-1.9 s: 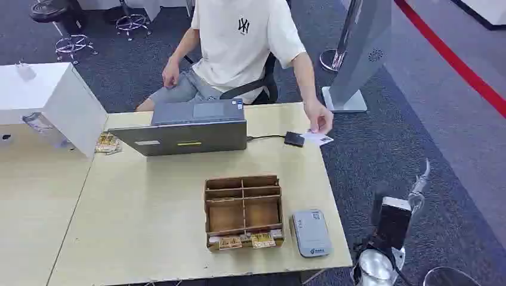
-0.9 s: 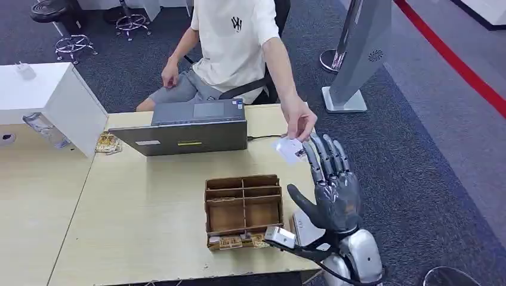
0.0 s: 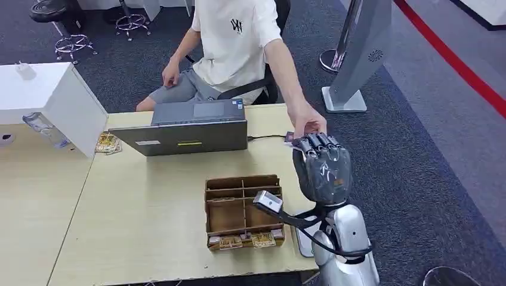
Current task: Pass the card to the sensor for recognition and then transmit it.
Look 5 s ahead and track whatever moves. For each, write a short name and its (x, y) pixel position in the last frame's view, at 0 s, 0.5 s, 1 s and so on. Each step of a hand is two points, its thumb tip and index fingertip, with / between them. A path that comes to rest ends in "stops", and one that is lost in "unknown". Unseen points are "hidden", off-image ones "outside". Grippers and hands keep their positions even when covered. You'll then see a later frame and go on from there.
white ID card: (299, 148) (280, 162) (279, 174) (307, 181) (334, 188) (329, 194) (328, 196) (328, 203) (324, 217) (317, 219) (315, 221)
robot hand: (296, 151)/(296, 142) (280, 162)/(282, 153) (282, 172)/(285, 162) (310, 180)/(313, 170) (338, 188)/(341, 178) (331, 195)/(335, 186) (330, 196)/(334, 187) (329, 202)/(332, 192) (327, 213)/(327, 203) (321, 216)/(319, 205) (319, 217)/(315, 206)
human hand on the left: (176, 81)/(170, 86) (177, 83)/(170, 88) (177, 81)/(171, 86) (178, 74)/(172, 78) (179, 66)/(172, 71) (181, 62)/(174, 64) (182, 62)/(175, 65) (206, 64)/(201, 67) (209, 67)/(203, 72) (208, 65)/(202, 70) (208, 63)/(202, 67)
human hand on the right: (297, 137)/(308, 138) (245, 81)/(245, 84) (210, 51)/(204, 57) (202, 61)/(197, 67) (194, 71)/(190, 78) (190, 70)/(186, 77) (190, 69)/(186, 78) (199, 68)/(195, 78) (212, 63)/(208, 71) (208, 65)/(204, 73) (205, 65)/(201, 73)

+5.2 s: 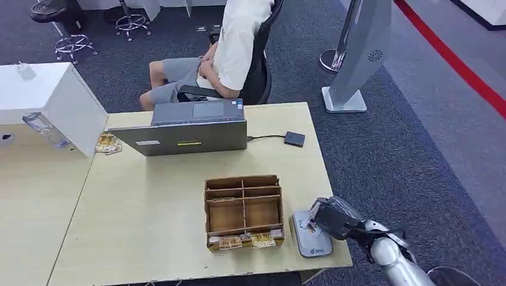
white ID card: (315, 221) (319, 215) (321, 197) (321, 166) (291, 145) (262, 113) (247, 85) (241, 93) (245, 95) (239, 91) hidden
robot hand: (319, 216)/(315, 206) (320, 212)/(317, 201) (322, 196)/(322, 185) (322, 168)/(325, 158) (292, 148)/(292, 138) (260, 117)/(259, 106) (243, 90)/(241, 79) (237, 99)/(233, 90) (241, 106)/(237, 97) (243, 114)/(238, 93) (237, 143)/(235, 97)
human hand on the right: (204, 64)/(200, 73) (207, 66)/(203, 74) (211, 68)/(207, 76) (209, 67)/(205, 75) (205, 65)/(201, 73) (205, 65)/(201, 73) (205, 65)/(201, 73) (207, 68)/(205, 75) (247, 93)/(253, 97) (238, 83)/(242, 88) (204, 68)/(201, 75)

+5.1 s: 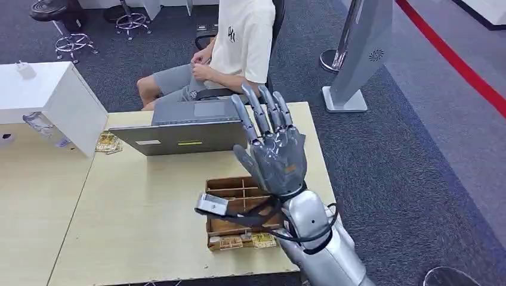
robot hand: (236, 149)/(235, 97) (273, 179)/(303, 136) (282, 184)/(300, 146) (269, 197)/(275, 162) (261, 206)/(260, 174) (259, 207)/(259, 180) (257, 208)/(257, 185) (258, 207)/(258, 187) (262, 205)/(261, 188) (266, 203)/(265, 188) (268, 198)/(267, 186)
human hand on the right: (197, 65)/(193, 72) (199, 67)/(195, 73) (202, 70)/(198, 77) (202, 63)/(197, 71) (202, 60)/(198, 68) (205, 61)/(200, 69) (207, 63)/(202, 70) (207, 62)/(202, 69) stops

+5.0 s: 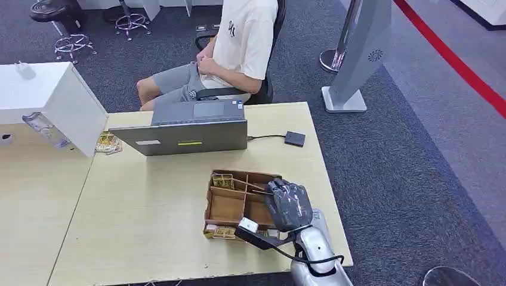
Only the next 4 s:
white ID card: hidden hidden (206, 66) (203, 65) (203, 66) (206, 68) (206, 64) (197, 61) (195, 61)
yellow printed card: (266, 193) (267, 184) (267, 176) (268, 167) (263, 158) (237, 131) (237, 105) (206, 68) (199, 58)
robot hand: (268, 198)/(267, 186) (270, 190)/(271, 180) (274, 181)/(277, 172) (277, 173)/(281, 163) (274, 164)/(277, 154) (245, 140)/(246, 129) (242, 113)/(242, 101) (217, 147)/(226, 94) (230, 149)/(215, 123)
human hand on the right: (203, 60)/(198, 67) (207, 62)/(202, 69) (209, 63)/(203, 70) (197, 49)/(189, 54) (201, 57)/(194, 65) (215, 75)/(220, 103) (232, 92)/(240, 100) (203, 63)/(201, 66) (200, 51)/(194, 55)

